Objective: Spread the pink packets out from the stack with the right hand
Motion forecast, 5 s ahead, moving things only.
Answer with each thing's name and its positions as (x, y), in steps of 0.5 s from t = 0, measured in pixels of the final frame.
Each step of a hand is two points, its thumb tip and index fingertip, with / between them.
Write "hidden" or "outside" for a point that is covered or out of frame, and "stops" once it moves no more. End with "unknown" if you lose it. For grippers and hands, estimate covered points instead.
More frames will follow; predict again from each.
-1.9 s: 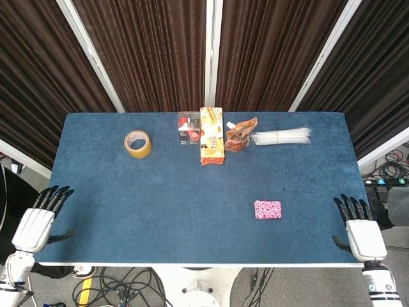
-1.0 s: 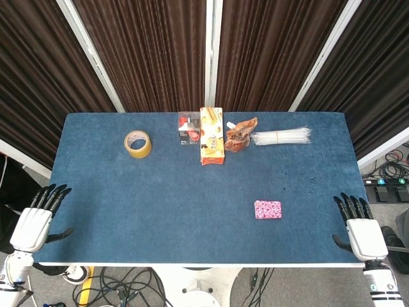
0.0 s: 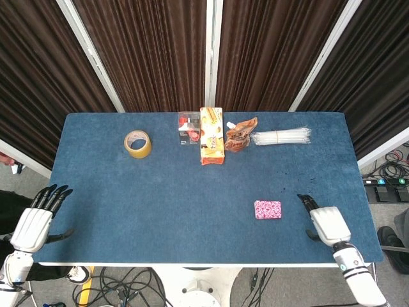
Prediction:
pink patterned packet: (268, 209) (268, 209) (268, 209) (268, 209) (268, 209) (268, 209) (268, 209) (267, 208) (264, 206) (241, 201) (224, 202)
left robot hand: (74, 229)/(72, 189) (70, 228)/(67, 189) (68, 229)/(65, 189) (68, 230)/(65, 189) (67, 230)/(64, 189) (67, 230)/(64, 189) (67, 230)/(63, 189) (67, 230)/(63, 189) (67, 230)/(63, 189) (65, 229)/(61, 189) (64, 229)/(59, 189)
right robot hand: (306, 230)/(298, 194) (280, 222)/(270, 196) (272, 219)/(263, 195) (271, 219)/(263, 196) (270, 219)/(263, 196) (269, 218)/(262, 197) (269, 218)/(261, 197) (269, 217)/(261, 196) (265, 215)/(258, 194) (245, 211)/(235, 189) (227, 211)/(217, 190)

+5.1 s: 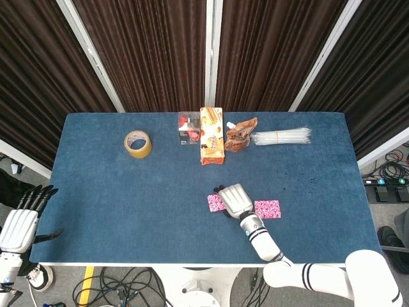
pink patterned packet: (268, 209) (268, 209) (268, 209) (268, 209) (268, 209) (268, 209) (268, 210) (268, 209) (267, 207) (271, 197) (278, 185)
right robot hand: (224, 212)/(214, 190) (226, 213)/(212, 186) (249, 209)/(238, 184) (268, 218)/(259, 191) (266, 219)/(259, 193) (266, 219)/(260, 196) (266, 219)/(260, 197) (267, 219)/(260, 197) (267, 216)/(260, 195) (271, 207)/(265, 185) (277, 196)/(272, 173)

